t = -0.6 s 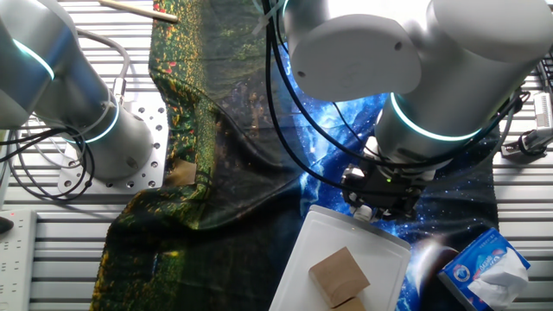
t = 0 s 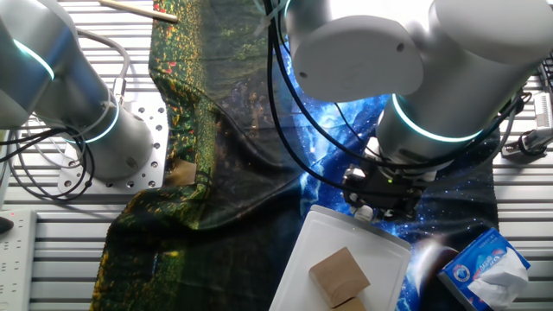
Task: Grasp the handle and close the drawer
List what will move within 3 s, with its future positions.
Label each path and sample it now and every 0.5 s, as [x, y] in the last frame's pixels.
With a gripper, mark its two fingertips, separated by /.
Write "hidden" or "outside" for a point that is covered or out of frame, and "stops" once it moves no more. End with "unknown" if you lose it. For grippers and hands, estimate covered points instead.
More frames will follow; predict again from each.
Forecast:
black two-finger gripper: [355, 207]/[376, 215] [352, 207]/[380, 218] [349, 205]/[386, 221] [352, 199]/[395, 220] [360, 182]/[407, 207] [386, 137]/[427, 157] [404, 98]/[431, 111]

